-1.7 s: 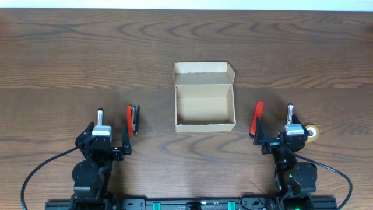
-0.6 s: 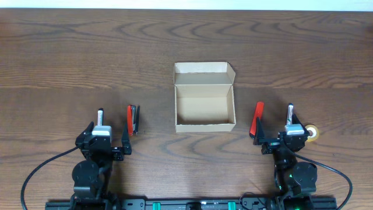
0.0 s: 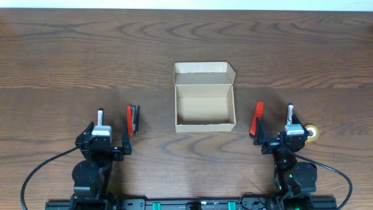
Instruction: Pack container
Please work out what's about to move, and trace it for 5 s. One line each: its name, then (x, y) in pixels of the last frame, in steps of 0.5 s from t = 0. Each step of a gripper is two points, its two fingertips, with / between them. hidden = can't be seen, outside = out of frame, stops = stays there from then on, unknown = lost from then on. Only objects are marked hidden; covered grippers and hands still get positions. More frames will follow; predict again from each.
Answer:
red utility knife: (257, 120) (257, 120) (257, 120) (257, 120) (257, 120) (257, 120) (257, 120) (257, 120) (256, 120) (253, 119) (253, 103)
robot's right gripper: (261, 118)/(293, 115) (264, 116)/(292, 117) (272, 91)/(300, 100) (259, 105)/(285, 115) (254, 113)/(280, 124) (246, 110)/(271, 121) (240, 114)/(265, 124) (242, 111)/(264, 118) (247, 110)/(261, 115) (253, 111)/(253, 111) (252, 91)/(253, 91)

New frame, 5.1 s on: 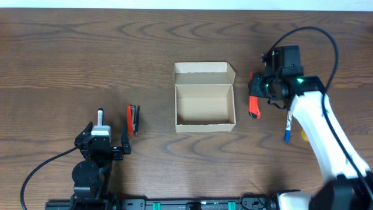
red utility knife: (254, 96) (217, 113) (212, 101) (210, 110) (209, 115) (206, 118) stops
blue-capped marker: (289, 122) hidden hidden hidden (289, 122) (289, 122) (289, 122) (289, 122) (289, 122) (287, 122) (278, 119)
robot's right gripper: (253, 83)/(253, 83) (209, 108)/(209, 108) (202, 99)/(202, 99) (199, 109)/(199, 109) (197, 116)/(197, 116) (197, 123)/(197, 110) (241, 70)/(265, 58) (293, 92)/(319, 102) (279, 111)/(300, 119) (277, 117)/(288, 121) (281, 117)/(281, 117)

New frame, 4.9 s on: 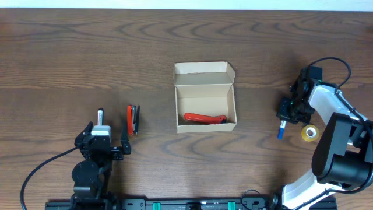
blue-capped marker: (284, 121) (236, 102) (210, 91) hidden hidden hidden (202, 100) stops
robot's right gripper: (282, 118)/(282, 118) (253, 69)/(253, 69) (201, 98)/(201, 98) (197, 107)/(197, 107) (197, 118)/(195, 107) (208, 101)/(219, 78) (283, 75)/(316, 82) (311, 92)/(338, 112) (294, 115)/(318, 133) (291, 115)/(314, 133) (284, 117)/(307, 134)

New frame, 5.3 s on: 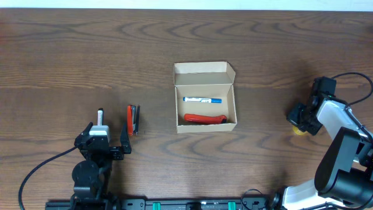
yellow tape roll: (300, 127) (274, 102) hidden (201, 105) (202, 113) (201, 109) stops
robot's left gripper: (93, 123)/(124, 124) (93, 123)/(124, 124) (93, 123)/(124, 124) (93, 123)/(124, 124) (93, 123)/(124, 124) (98, 128)/(126, 127) (96, 114)/(126, 110) (108, 106)/(136, 105) (114, 116)/(140, 115) (122, 119)/(148, 119) (123, 122)/(148, 123)
robot's right gripper: (295, 123)/(295, 123) (269, 104)/(269, 104) (208, 97)/(208, 97) (200, 110)/(200, 110) (201, 124)/(198, 109) (194, 112)/(195, 86) (233, 76)/(254, 53) (272, 67)/(299, 54) (268, 84)/(293, 76) (267, 86)/(291, 79) (266, 86)/(291, 79)

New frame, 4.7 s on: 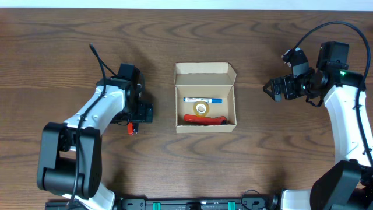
red and black stapler: (133, 120) (133, 120) (135, 121) (154, 103) hidden hidden (201, 110) (202, 117) stops
robot's left gripper: (123, 119)/(148, 120) (124, 122)/(147, 122) (135, 123)/(137, 123) (150, 85)/(153, 86) (196, 98)/(196, 102) (204, 97)/(205, 100) (199, 106)/(199, 117) (199, 99)/(201, 115) (158, 71)/(177, 96) (73, 94)/(104, 94) (91, 118)/(116, 113)
robot's right gripper: (266, 86)/(291, 79) (266, 86)/(291, 79) (266, 86)/(291, 79) (266, 86)/(291, 79) (269, 85)/(294, 78) (272, 83)/(298, 76) stops

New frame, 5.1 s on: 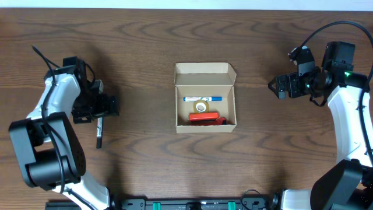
black-capped marker: (100, 128) (100, 128) (100, 128) (100, 128) (100, 128) (100, 128) (101, 128) (118, 115) (190, 111) hidden hidden
robot's left gripper: (92, 120)/(117, 115) (97, 128)/(121, 124) (94, 124)/(118, 122) (91, 124)/(116, 121) (91, 127)/(116, 125) (90, 129)/(114, 126) (100, 128)/(104, 127) (119, 113)/(120, 113) (196, 106)/(196, 107) (206, 99)/(206, 100) (201, 113)/(201, 114)

